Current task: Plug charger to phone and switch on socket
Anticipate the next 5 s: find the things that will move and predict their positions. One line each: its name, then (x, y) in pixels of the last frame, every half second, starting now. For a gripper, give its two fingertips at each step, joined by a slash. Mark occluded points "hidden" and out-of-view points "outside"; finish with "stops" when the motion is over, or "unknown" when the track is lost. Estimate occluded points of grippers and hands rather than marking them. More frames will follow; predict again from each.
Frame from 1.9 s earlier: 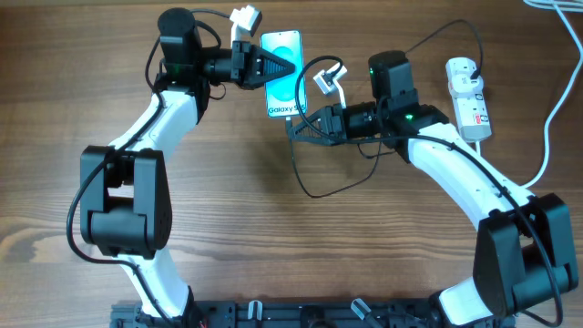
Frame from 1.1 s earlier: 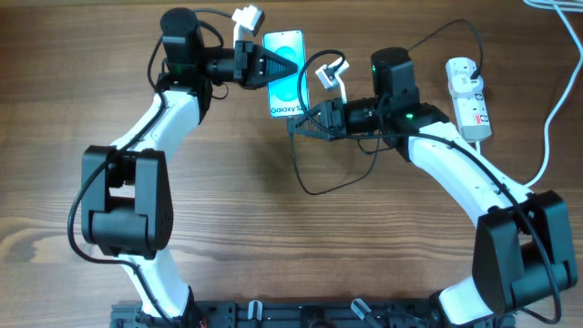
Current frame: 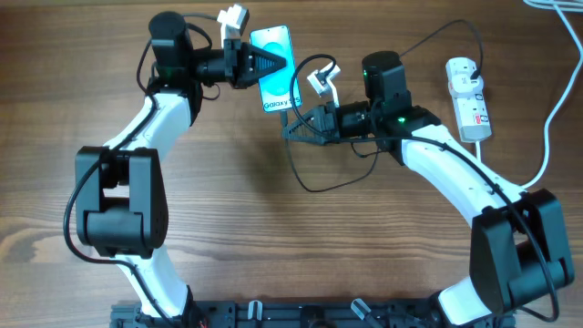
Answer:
phone with turquoise screen: (276, 68) (277, 75) (282, 86) (293, 104) (304, 123) (322, 126) (339, 71) (332, 30) (325, 71) (318, 113) (315, 139)
black charger cable plug: (283, 119) (287, 123) (291, 133) (298, 150) (305, 167) (323, 170) (345, 118) (351, 71) (336, 112) (322, 152) (316, 177)
robot's left gripper: (286, 66)/(286, 66) (290, 71)/(290, 71) (290, 76)/(290, 75) (300, 97)/(301, 97) (308, 120)/(308, 120) (327, 133)/(328, 132) (356, 50)/(356, 49) (338, 53)/(339, 53) (334, 116)/(335, 116) (318, 125)/(319, 125) (316, 140)/(320, 138)
robot's right gripper: (284, 132)/(284, 132) (287, 135)/(287, 135) (288, 137)/(288, 137) (294, 145)/(297, 146) (351, 131)/(365, 135) (392, 143)/(419, 145) (394, 155)/(422, 158) (417, 168)/(463, 174) (425, 161)/(472, 173) stops

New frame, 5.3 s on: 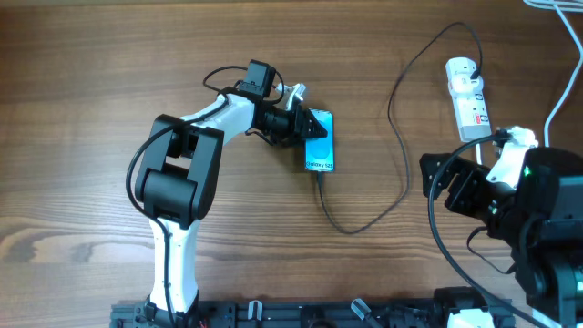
black charger cable plug: (320, 179) (326, 180) (328, 180) stops
robot's left gripper: (315, 140)/(326, 135) (312, 144)/(324, 139) (311, 143)/(324, 137) (281, 140)/(311, 125) (165, 131)/(217, 120) (123, 217)/(182, 203) (123, 217)/(182, 203) (123, 217)/(182, 203) (123, 217)/(182, 203) (123, 217)/(182, 203) (112, 234)/(173, 220)
robot's right gripper: (424, 158)/(469, 173) (416, 154)/(461, 171) (414, 151)/(457, 171) (433, 140)/(441, 145) (498, 116)/(498, 116) (497, 89)/(498, 90) (484, 96)/(484, 97) (481, 94)/(481, 94) (486, 89)/(486, 90) (480, 93)/(480, 93) (465, 100)/(466, 100)

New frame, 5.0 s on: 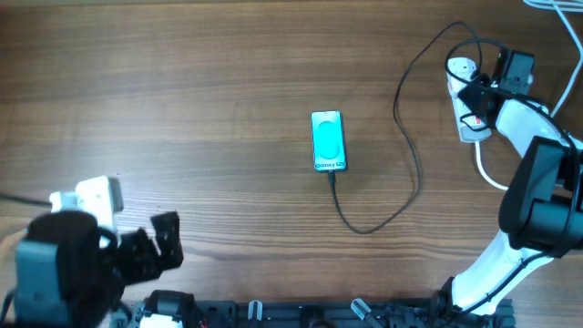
robot's left gripper: (114, 231)/(175, 217) (88, 289)/(150, 282) (83, 326)/outside (86, 220)/(140, 215) (162, 178)/(200, 167) (169, 201)/(208, 187) (169, 202)/(208, 188) (169, 202)/(208, 188) (169, 202)/(208, 188) (155, 191)/(195, 177) (155, 176)/(201, 171)
robot's right gripper: (470, 98)/(470, 99) (476, 86)/(477, 86) (493, 83)/(494, 83) (551, 99)/(557, 101) (515, 91)/(567, 109) (468, 160)/(515, 185) (455, 141)/(507, 142) (429, 164)/(474, 164) stops

